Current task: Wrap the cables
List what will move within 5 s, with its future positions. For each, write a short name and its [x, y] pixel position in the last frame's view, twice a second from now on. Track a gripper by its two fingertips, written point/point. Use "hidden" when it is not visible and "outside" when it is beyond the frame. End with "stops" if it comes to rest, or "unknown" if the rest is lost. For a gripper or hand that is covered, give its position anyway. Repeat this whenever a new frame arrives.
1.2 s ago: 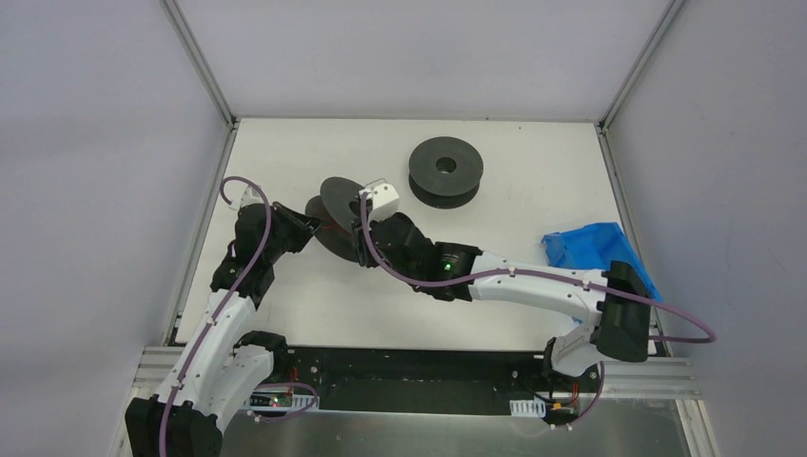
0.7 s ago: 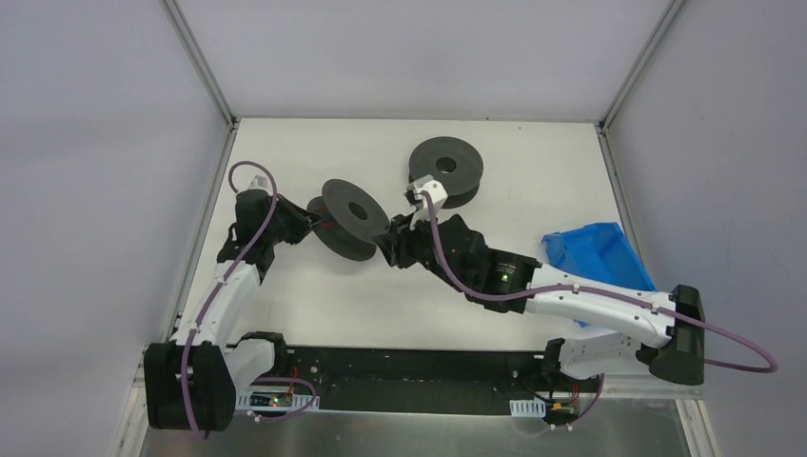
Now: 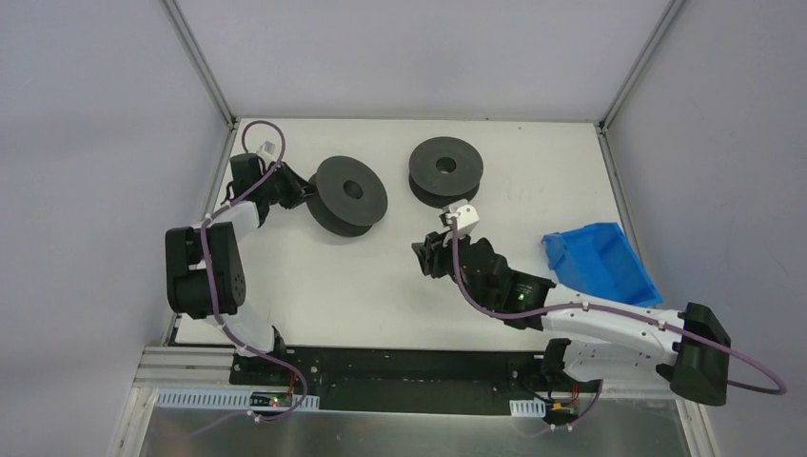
robot's left gripper: [319, 188]/[320, 187] [312, 208]/[317, 203] [310, 220]/[317, 213] [297, 212]/[303, 205] [327, 197]/[333, 191] [337, 202]/[342, 197] [338, 203]/[343, 198] [338, 204]/[343, 199] [339, 204]/[344, 199] [325, 202]/[329, 198] [317, 191]/[323, 188]
robot's right gripper: [414, 244]/[426, 238] [415, 238]/[426, 234] [417, 232]/[428, 231] [423, 196]/[427, 197] [404, 197]/[409, 201] [398, 201]/[401, 205] [389, 203]/[393, 208] [387, 202]/[390, 205] [382, 199]/[385, 201] [385, 204]/[387, 206] [396, 199]/[400, 202]

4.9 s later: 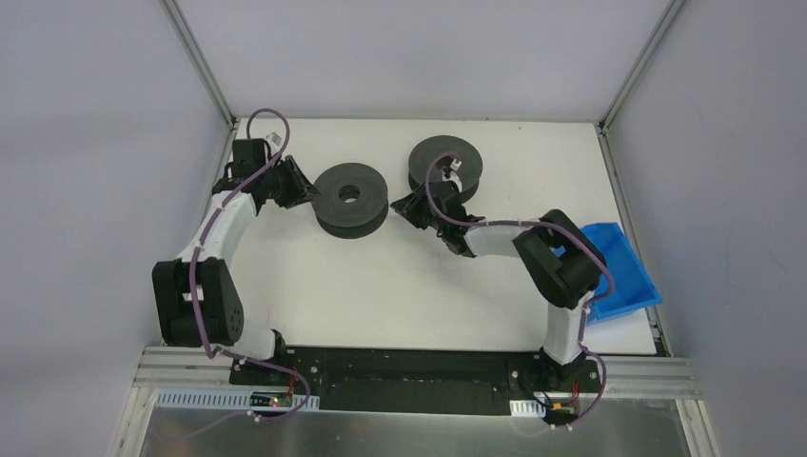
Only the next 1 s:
robot's left gripper: [315, 195]/[320, 191] [329, 193]/[345, 193] [325, 199]/[352, 199]
robot's right gripper: [393, 204]/[397, 207] [435, 201]/[465, 208] [481, 221]/[515, 234]

